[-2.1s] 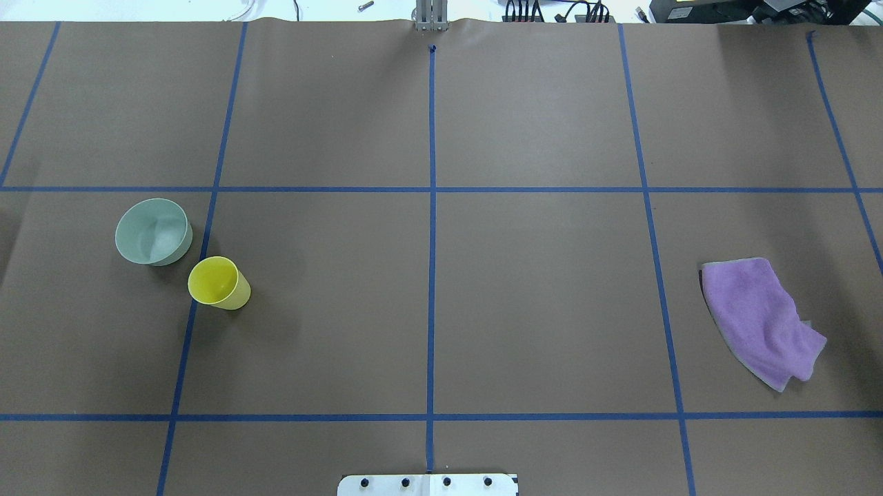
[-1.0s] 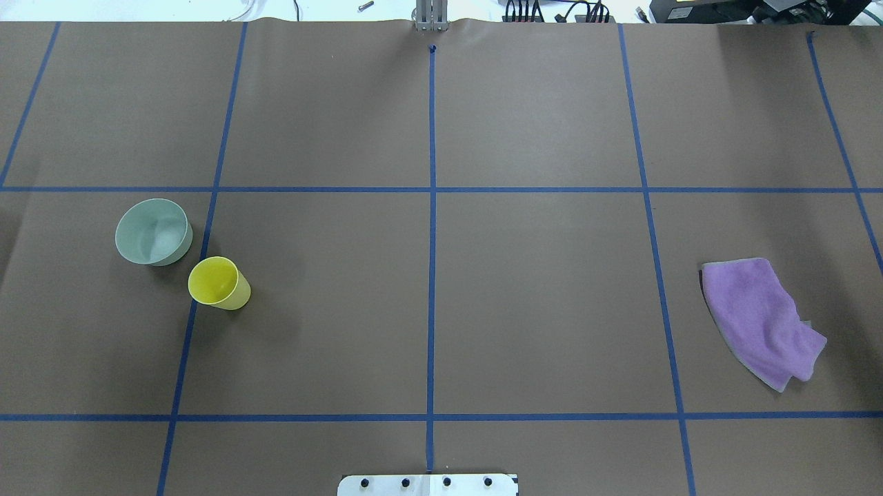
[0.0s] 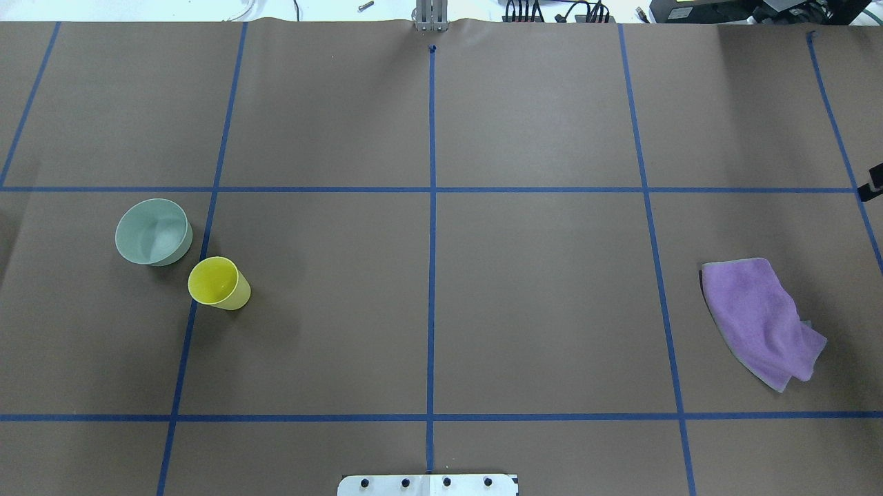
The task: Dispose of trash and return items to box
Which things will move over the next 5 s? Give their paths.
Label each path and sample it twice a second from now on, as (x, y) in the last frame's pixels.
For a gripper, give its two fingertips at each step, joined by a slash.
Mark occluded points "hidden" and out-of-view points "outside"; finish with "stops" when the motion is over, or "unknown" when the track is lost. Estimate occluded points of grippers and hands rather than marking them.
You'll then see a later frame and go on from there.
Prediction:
purple cloth: (762, 321) (762, 321) (762, 321) (762, 321) (775, 317) (831, 280) hidden hidden hidden hidden hidden
robot's left gripper: outside outside outside outside outside outside/(29, 190) (29, 209)/(91, 201) (105, 236)/(164, 227) (146, 268)/(204, 263) (166, 282)/(219, 278) (183, 283)/(208, 281)
robot's right gripper: (862, 198)/outside (782, 231)/(833, 239) (748, 272)/(799, 277) (756, 299)/(795, 301) (778, 306)/(780, 306) (848, 260)/(850, 260) outside outside outside outside outside

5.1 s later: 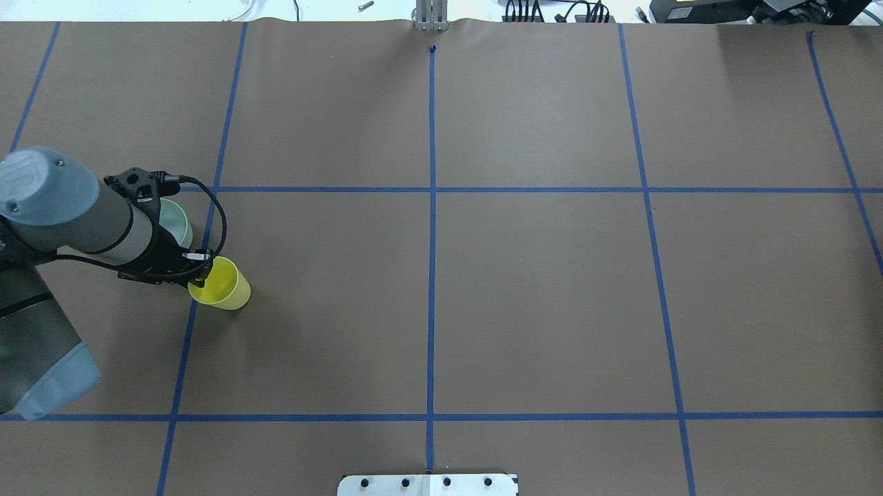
yellow cup: (219, 282) (186, 253) (106, 214) (3, 182) hidden hidden hidden hidden hidden hidden hidden
robot's left gripper: (188, 283)/(205, 282) (190, 275)/(192, 275) (71, 205)/(72, 205) outside outside outside outside outside outside (15, 197)/(66, 197) (101, 238)/(149, 239)
robot's right gripper: outside outside outside (858, 197)/outside (841, 202)/outside (835, 207)/outside (830, 211)/outside (829, 212)/outside (829, 213)/outside (826, 215)/(880, 209) (823, 217)/(877, 211)

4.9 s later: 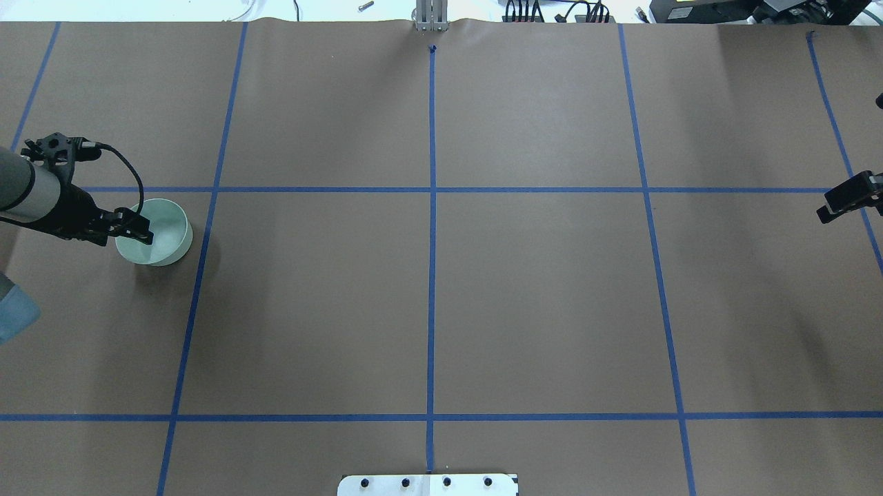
pale green bowl: (153, 231) (161, 234) (132, 225) (47, 205) hidden hidden hidden hidden hidden hidden hidden
robot's left gripper: (98, 236)/(146, 237) (122, 245)/(139, 246) (107, 231)/(109, 231) outside outside outside outside outside outside outside outside

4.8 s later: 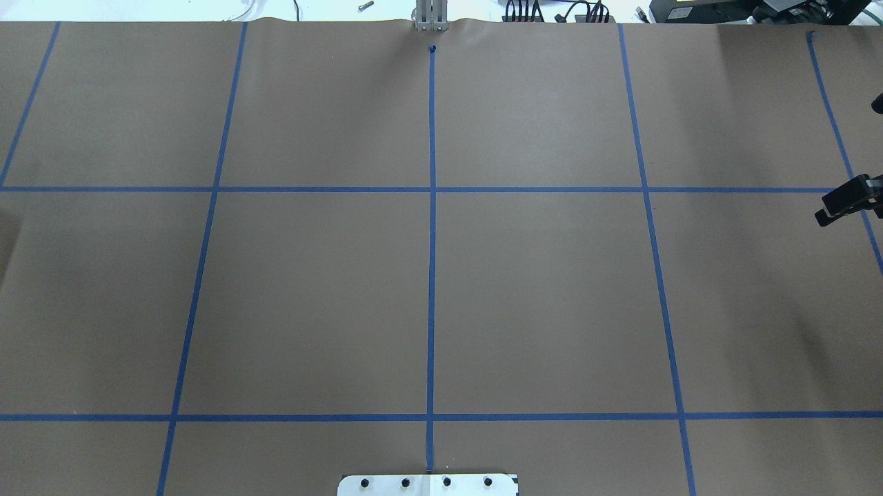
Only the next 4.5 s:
robot's right gripper: (821, 220)/(875, 214) (820, 219)/(873, 213) (833, 212)/outside (880, 196)/outside outside outside outside stops

